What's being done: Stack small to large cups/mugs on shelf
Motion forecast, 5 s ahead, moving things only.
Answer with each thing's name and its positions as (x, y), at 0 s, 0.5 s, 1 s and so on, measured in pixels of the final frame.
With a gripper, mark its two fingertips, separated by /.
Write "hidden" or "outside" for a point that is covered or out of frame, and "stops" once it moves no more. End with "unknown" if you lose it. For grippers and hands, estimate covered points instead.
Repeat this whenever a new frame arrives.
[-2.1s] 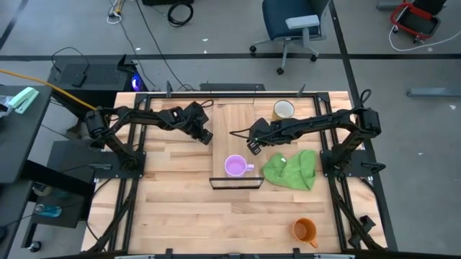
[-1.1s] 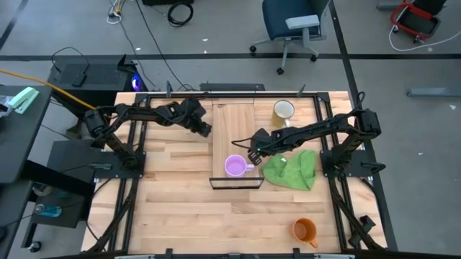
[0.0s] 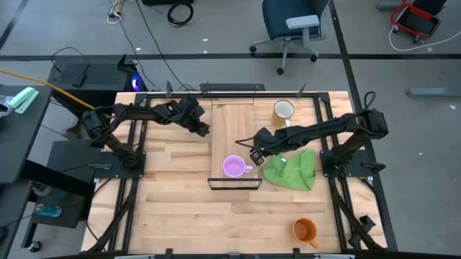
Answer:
robot's left gripper: (209, 132)/(210, 132) (190, 136)/(190, 136) (190, 148)/(190, 148) (198, 141)/(198, 141) (204, 154)/(204, 154) (205, 164)/(206, 165) (206, 166)/(206, 167) (208, 170)/(209, 170) (209, 173)/(210, 174) (210, 178)/(211, 179) (211, 181)/(211, 181)
robot's right gripper: (260, 149)/(260, 149) (268, 136)/(268, 136) (269, 148)/(269, 148) (261, 165)/(261, 165) (262, 170)/(262, 170) (263, 173)/(263, 173) (262, 173)/(262, 173) (258, 178)/(258, 178) (259, 183)/(259, 183) stops

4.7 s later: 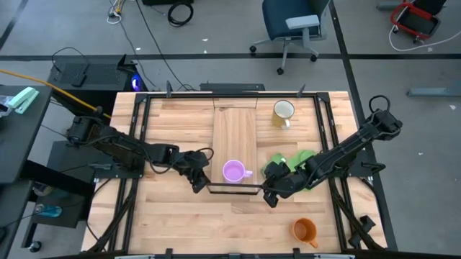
wooden shelf with black frame: (235, 149) (235, 149) (236, 149) (238, 149) (239, 149) (241, 149) (244, 148) stops
purple cup: (235, 172) (235, 172) (237, 172) (238, 172) (240, 172) (242, 172) (244, 171) stops
robot's left gripper: (211, 182)/(211, 182) (211, 173)/(211, 173) (207, 150)/(207, 150) (212, 147)/(212, 147) (219, 144)/(219, 144) (213, 142)/(213, 142) (221, 142)/(221, 142) (223, 142)/(224, 142) (212, 144)/(212, 145) (200, 147)/(200, 147) (199, 148)/(199, 148)
robot's right gripper: (261, 188)/(261, 187) (261, 181)/(261, 181) (263, 167)/(263, 167) (267, 164)/(267, 164) (266, 164)/(266, 164) (267, 163)/(267, 163) (269, 163)/(269, 163) (274, 161)/(274, 161) (278, 156)/(279, 155) (292, 174)/(292, 174) (305, 202)/(305, 202)

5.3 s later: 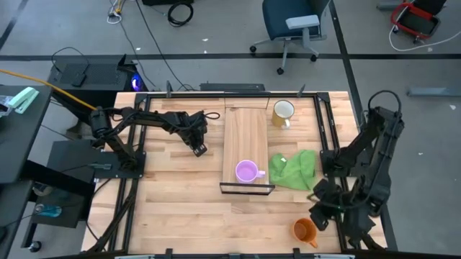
orange mug: (304, 231) (304, 231) (304, 231) (304, 231) (304, 231) (304, 231) (303, 230) (301, 225) (296, 211) (289, 191) (280, 148)
robot's right gripper: (311, 211)/(311, 211) (317, 221)/(317, 221) (315, 224)/(317, 221) (312, 226)/(316, 222) (312, 226)/(315, 222) (311, 225)/(315, 221) (307, 220)/(308, 219) (308, 216)/(308, 215) (302, 200)/(302, 199) (296, 182)/(296, 181) (291, 137)/(291, 136)

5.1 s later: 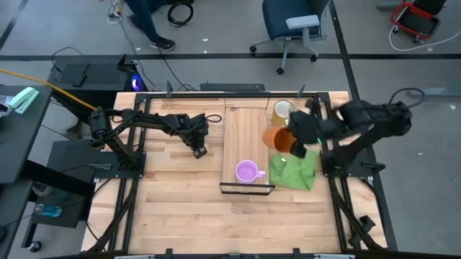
orange mug: (279, 139) (266, 124) (257, 133) (253, 138) (251, 142) (250, 144) stops
robot's right gripper: (286, 130)/(287, 129) (270, 112)/(270, 111) (256, 125)/(256, 124) (250, 128)/(250, 128) (248, 134)/(247, 133) (246, 134)/(246, 134) (245, 135)/(245, 135) (245, 134)/(245, 134) (244, 135)/(244, 134) (243, 134)/(242, 131) (244, 130)/(244, 127)

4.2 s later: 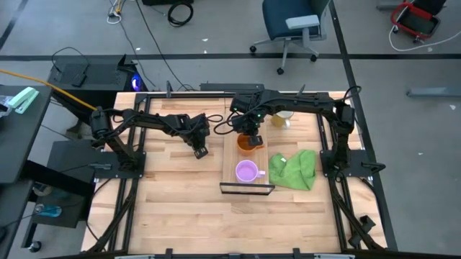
robot's right gripper: (244, 136)/(243, 133) (243, 132)/(243, 130) (248, 126)/(248, 123) (274, 126)/(274, 126) (265, 150)/(265, 150) (263, 149)/(263, 149) (269, 164)/(269, 164) (270, 174)/(270, 174) (266, 175)/(266, 175) (265, 173)/(265, 173) (266, 160)/(266, 160)

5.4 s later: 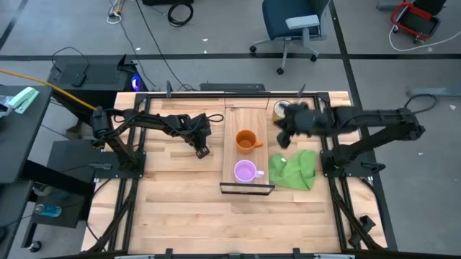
robot's left gripper: (205, 146)/(205, 147) (205, 143)/(205, 144) (205, 121)/(205, 121) (212, 109)/(212, 110) (203, 109)/(203, 110) stops
robot's right gripper: (273, 124)/(274, 123) (293, 90)/(295, 89) (296, 89)/(297, 88) (294, 93)/(295, 92) (291, 85)/(292, 84) (292, 97)/(293, 96) (292, 102)/(294, 101) (289, 106)/(292, 105) (288, 107)/(291, 106) (287, 107)/(289, 106) (286, 105)/(287, 105)

